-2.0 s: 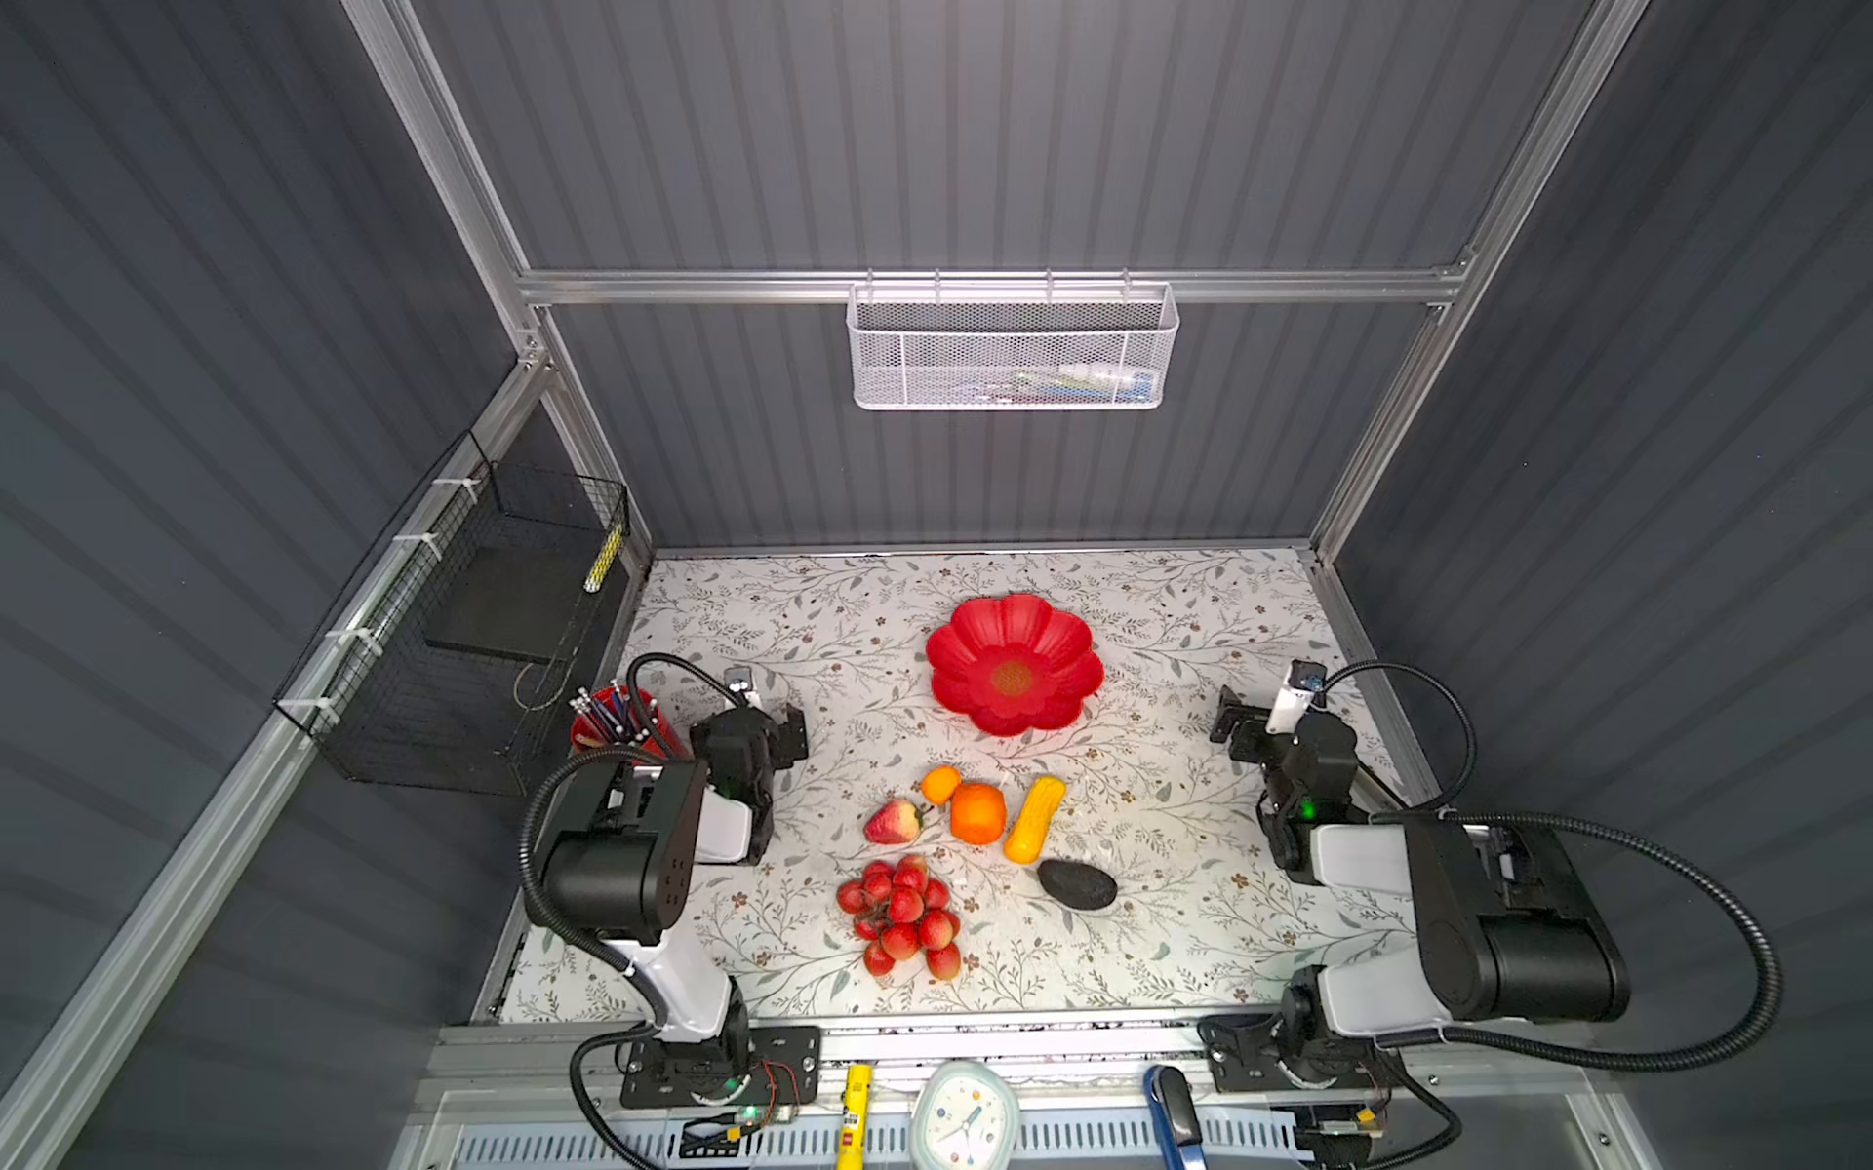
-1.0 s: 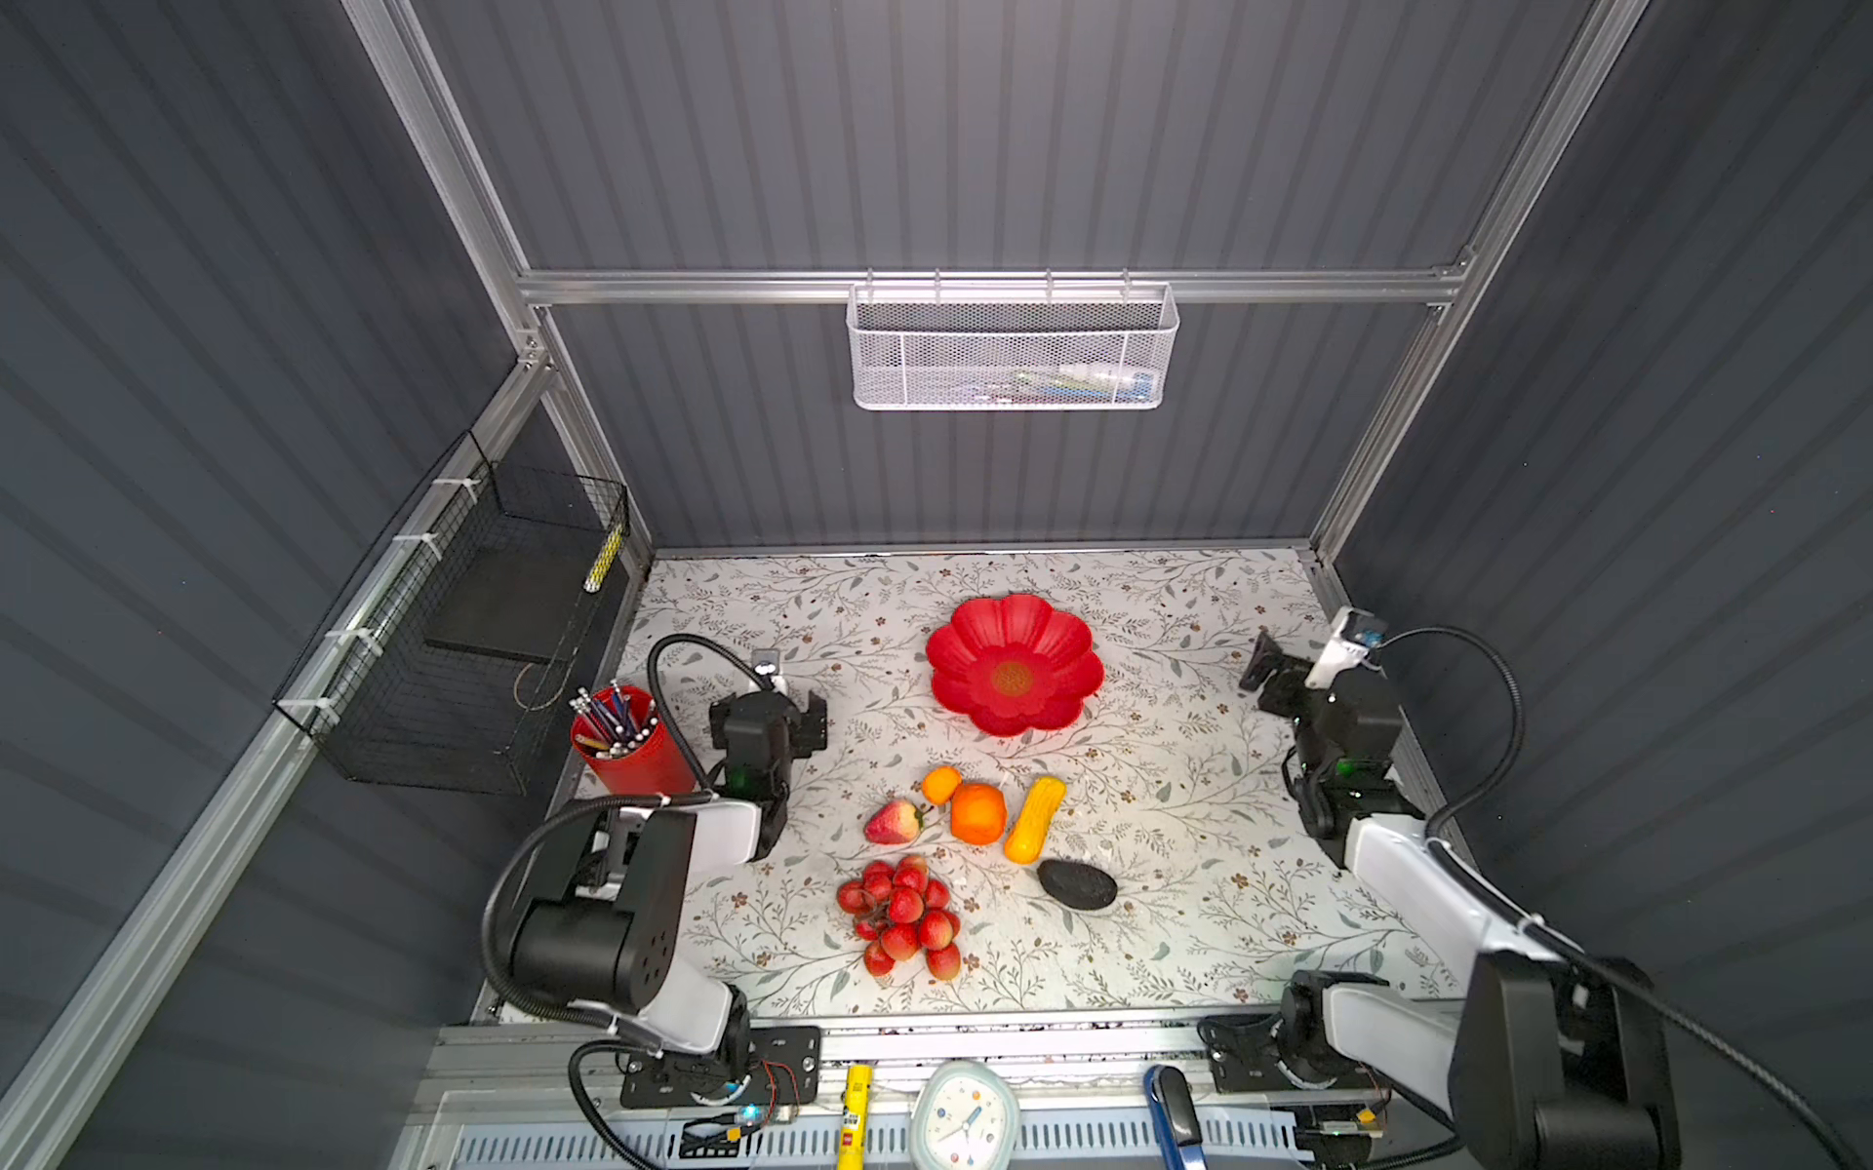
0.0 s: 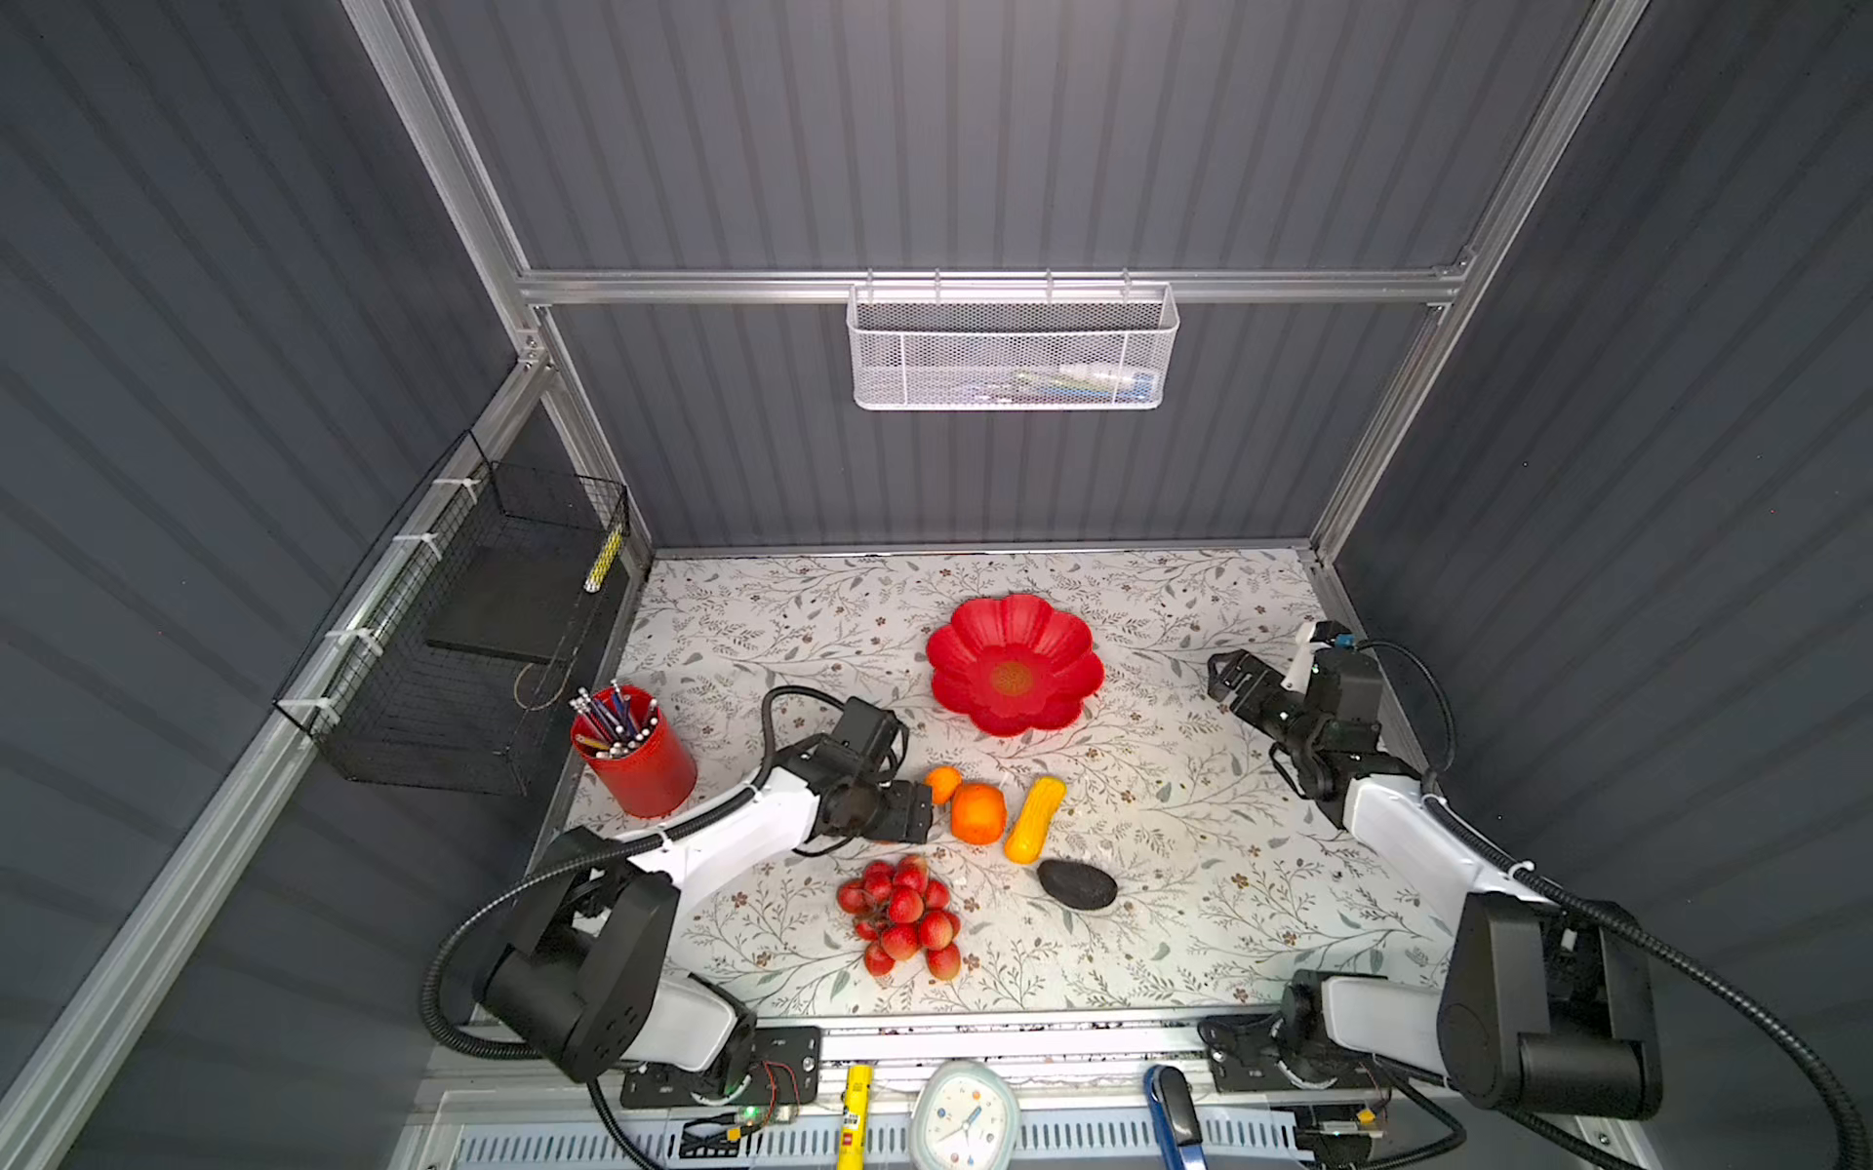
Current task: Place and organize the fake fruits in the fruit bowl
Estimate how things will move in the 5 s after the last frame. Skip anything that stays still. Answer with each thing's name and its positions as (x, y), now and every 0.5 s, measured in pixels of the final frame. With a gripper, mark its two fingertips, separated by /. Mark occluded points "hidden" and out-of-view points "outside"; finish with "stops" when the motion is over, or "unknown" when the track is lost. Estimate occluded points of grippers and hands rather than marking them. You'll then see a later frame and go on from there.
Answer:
red-yellow apple: hidden (884, 825) hidden hidden (989, 684) stops
dark avocado: (1077, 883) (1077, 883) (1077, 883) (1077, 883) (1077, 883) (1080, 867) (1099, 747) (1061, 657) (1036, 649) stops
robot's left gripper: (866, 815)/(928, 820) (878, 809)/(911, 811) (953, 656)/(984, 661) (988, 678)/(1024, 684) (979, 600)/(1037, 602) (833, 667)/(909, 654) (858, 751)/(923, 730) (901, 772)/(959, 751) (916, 787)/(966, 770) (921, 765)/(948, 759) (965, 613)/(994, 615)
robot's right gripper: (1211, 660)/(1264, 694) (1210, 660)/(1263, 694) (1202, 674)/(1257, 706) (1098, 793)/(1162, 781) (1057, 898)/(1117, 857) (1059, 890)/(1088, 871) (1088, 764)/(1115, 757) (1039, 638)/(1064, 634) (1021, 643)/(1071, 633) (1082, 633)/(1152, 625) (1087, 757)/(1152, 752)

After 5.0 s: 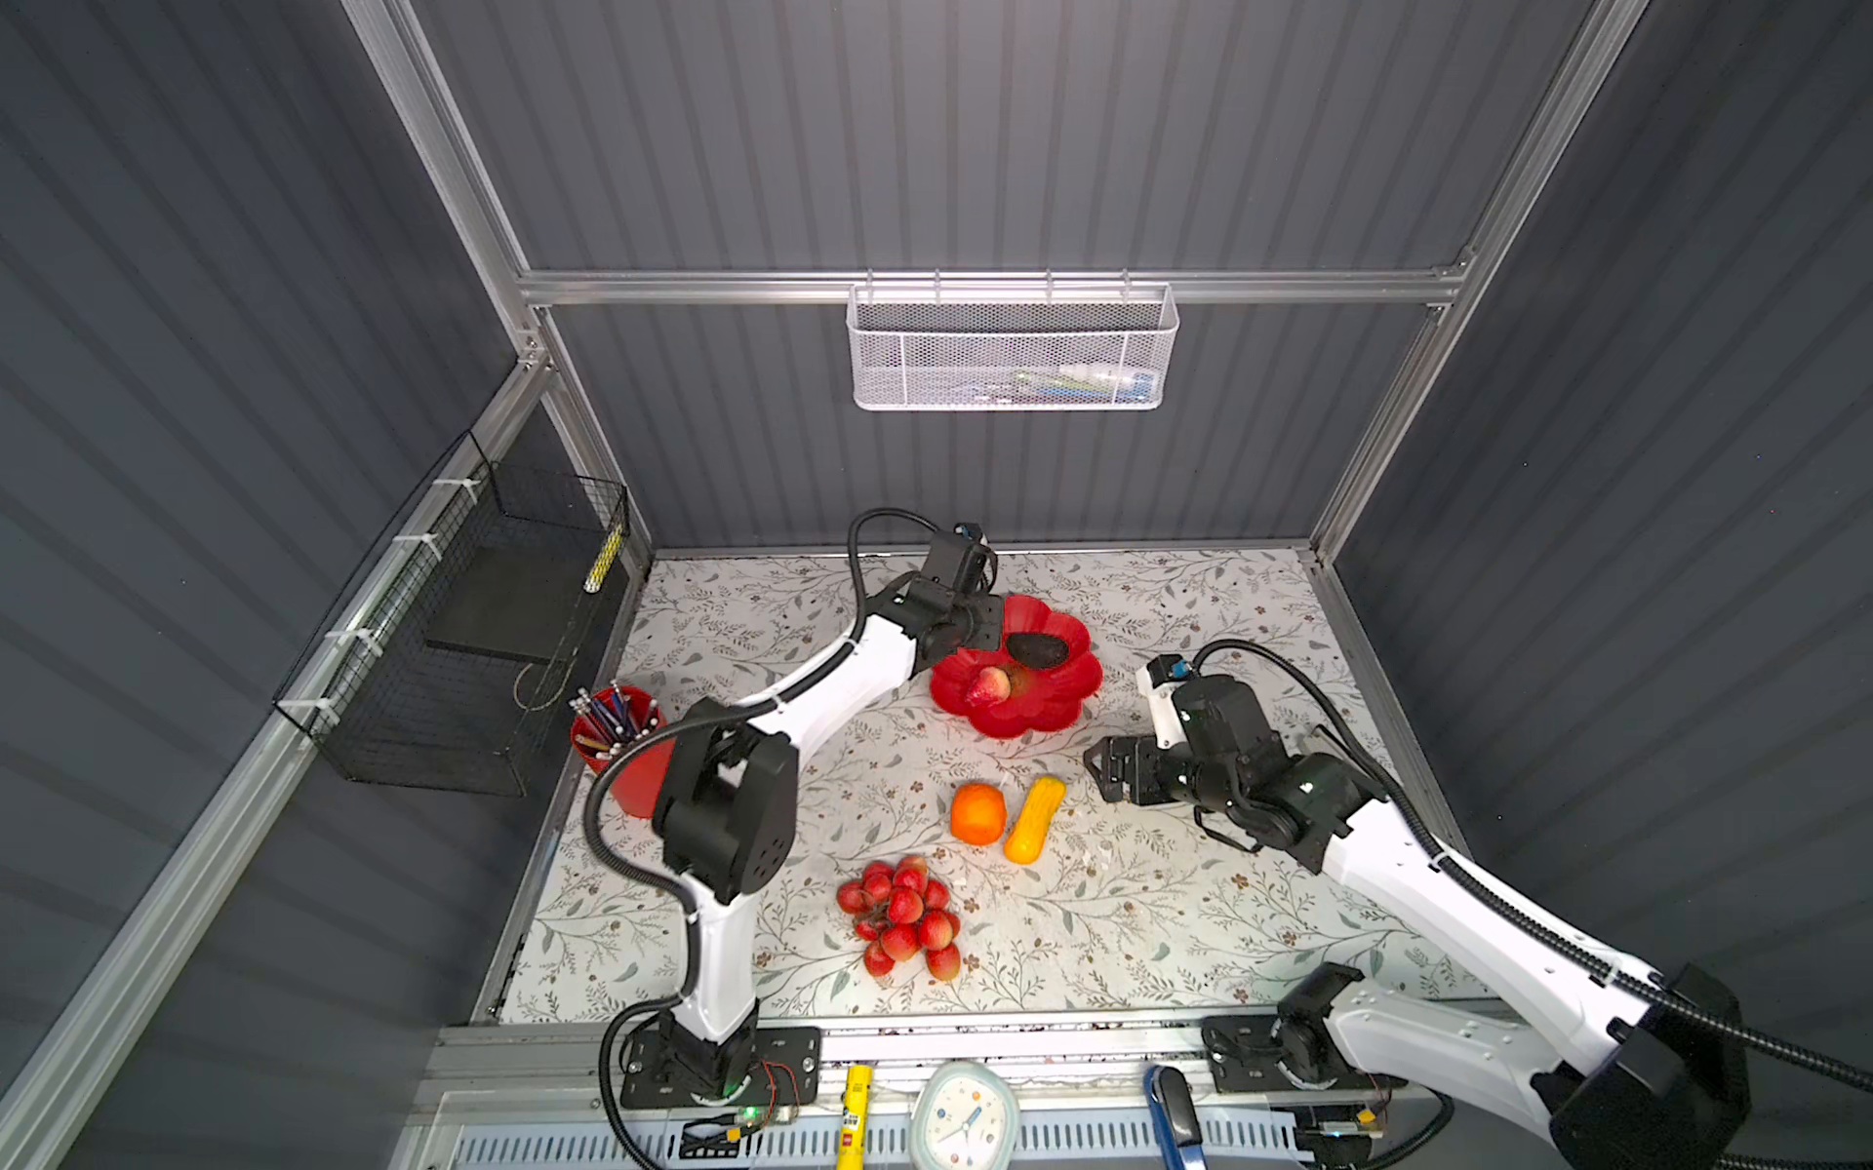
long yellow fruit: (1033, 819) (1033, 819) (1033, 819) (1036, 819) (1091, 781) (1082, 686) (1039, 669) stops
robot's left gripper: (965, 613)/(994, 615) (955, 646)/(992, 650) (916, 553)/(988, 554) (771, 666)/(851, 648) (760, 724)/(837, 699) (781, 740)/(856, 718) (786, 750)/(860, 729) (811, 755)/(884, 737) (881, 756)/(948, 747) (942, 800)/(1008, 803) (965, 787)/(1004, 792)
robot's right gripper: (1087, 757)/(1152, 752) (1063, 813)/(1128, 812) (1024, 802)/(1086, 803) (1012, 805)/(1055, 807) (1075, 763)/(1097, 766) (1064, 647)/(1087, 650) (1023, 656)/(1050, 658) (1047, 570)/(1113, 576) (1124, 684)/(1193, 692) stops

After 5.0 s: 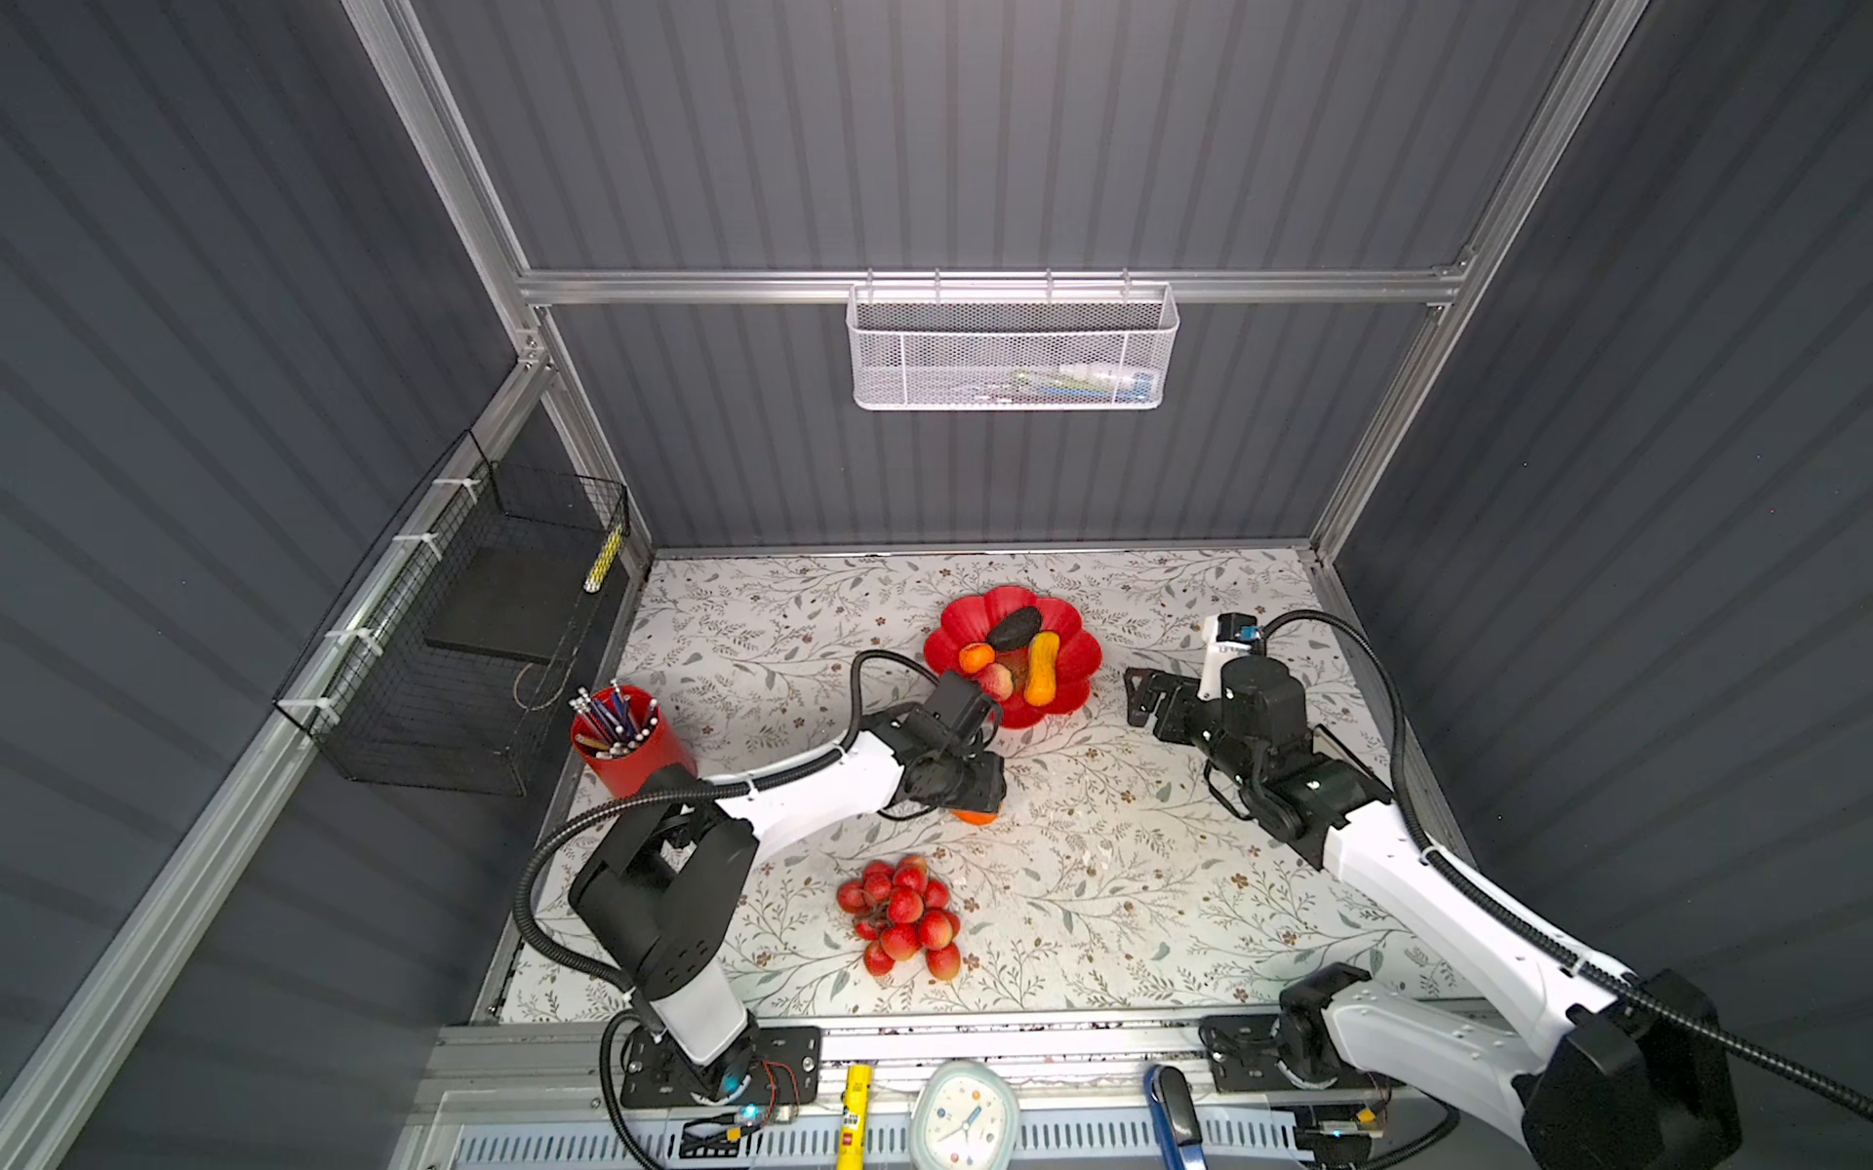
large orange: (975, 796) hidden (1015, 679) stops
bunch of red grapes: (901, 916) (901, 916) (901, 916) (901, 916) (901, 916) (901, 916) (901, 916) (901, 918) (916, 918) (1057, 828) (1064, 714)
robot's left gripper: (965, 787)/(1004, 792) (1024, 654)/(1061, 664) (1015, 660)/(1062, 672) (967, 573)/(1041, 589) (781, 708)/(857, 695) (733, 741)/(805, 707) (729, 746)/(800, 711) (730, 750)/(801, 716) (733, 753)/(804, 719) (757, 736)/(824, 704) (772, 727)/(839, 699)
robot's right gripper: (1128, 673)/(1195, 685) (1136, 670)/(1202, 685) (1135, 681)/(1201, 696) (1129, 672)/(1198, 682) (1046, 720)/(1107, 705) (933, 928)/(944, 849) (863, 953)/(860, 880) (845, 943)/(843, 908) (864, 887)/(865, 880) (1025, 763)/(1029, 758) (1077, 629)/(1082, 627)

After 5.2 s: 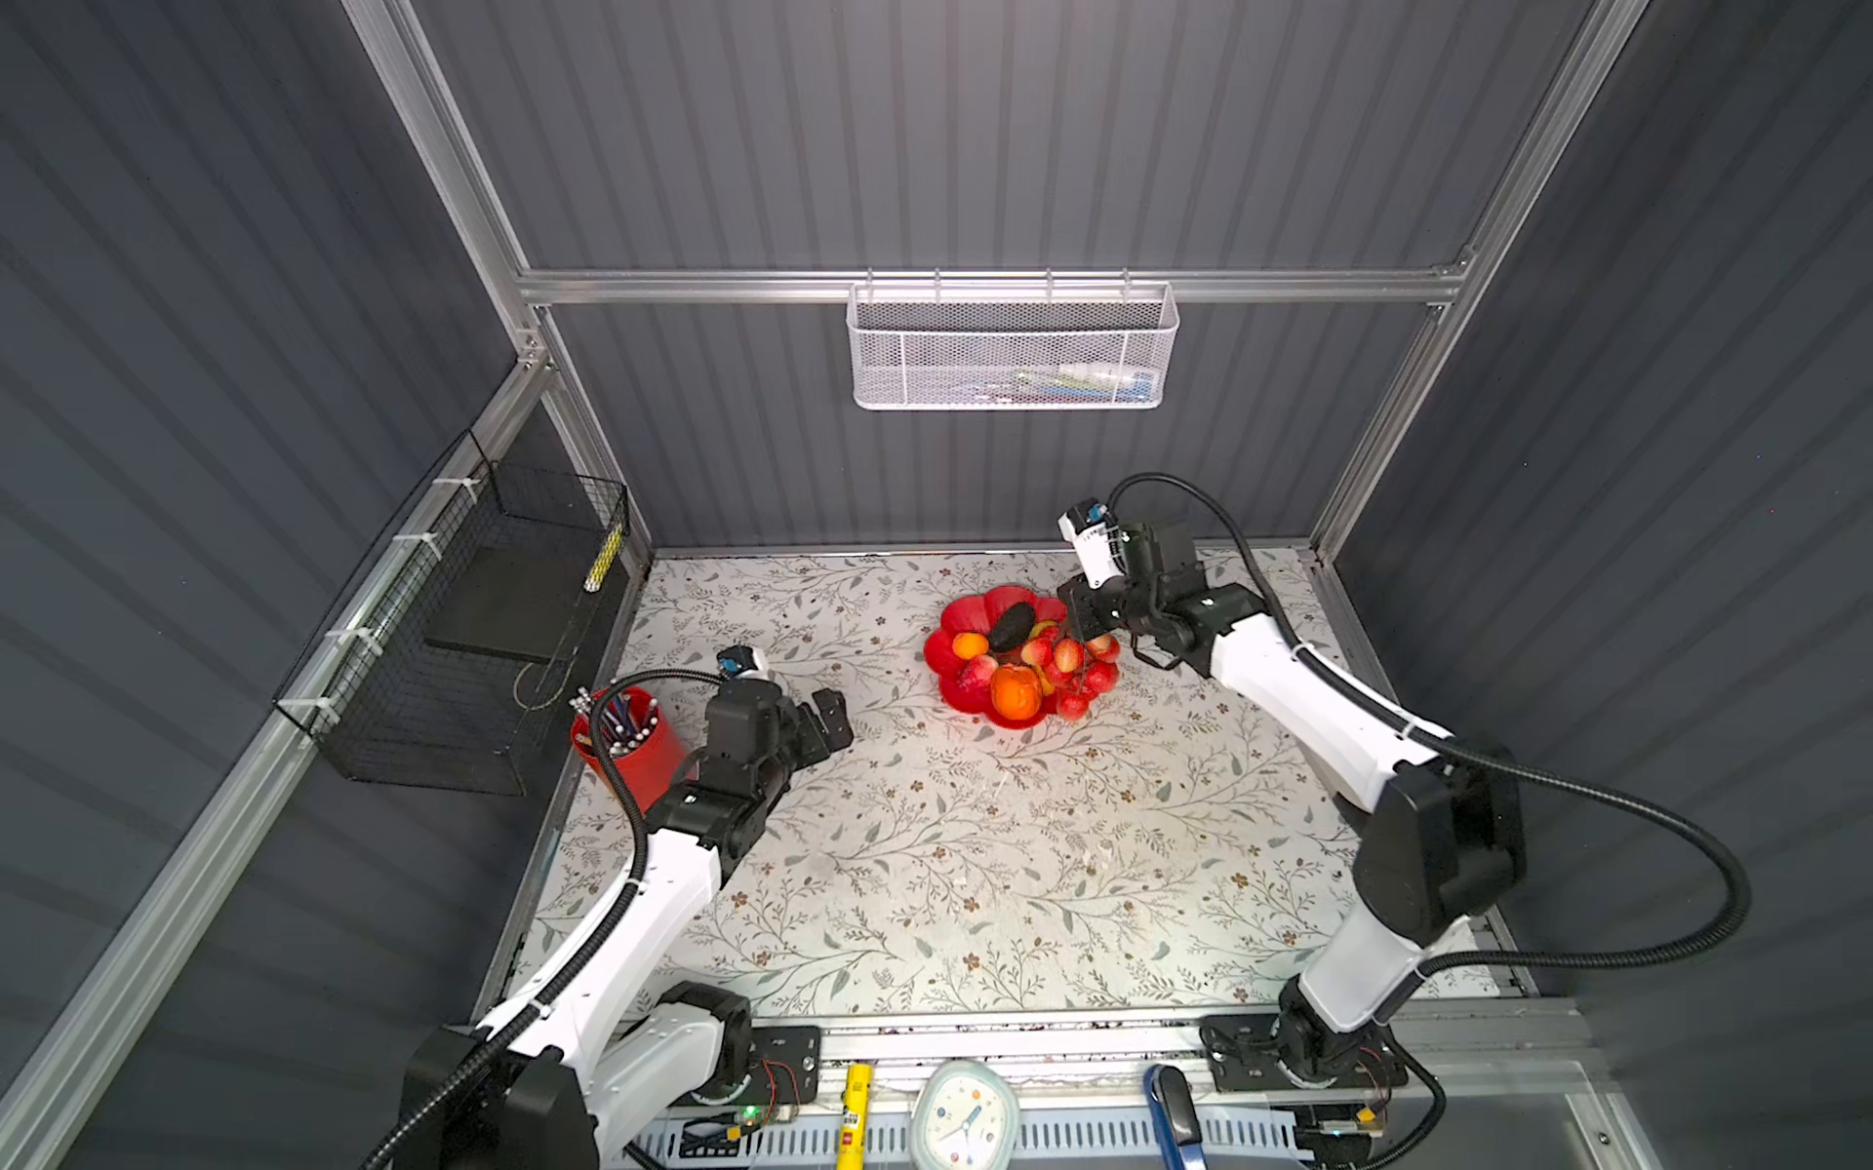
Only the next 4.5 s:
robot's left gripper: (773, 725)/(840, 698) (777, 722)/(843, 696) (777, 720)/(843, 694) (776, 719)/(842, 693) (775, 720)/(842, 695) (775, 721)/(841, 696) (766, 713)/(835, 690) (719, 734)/(794, 722) (715, 729)/(785, 718) unknown
robot's right gripper: (1057, 594)/(1062, 592) (1018, 583)/(1031, 577) (986, 556)/(1041, 532) (1056, 520)/(1117, 517) (1030, 573)/(1080, 585) (974, 583)/(1023, 589) (1010, 574)/(1062, 581) (1203, 644)/(1279, 653) (1215, 717)/(1289, 727) unknown

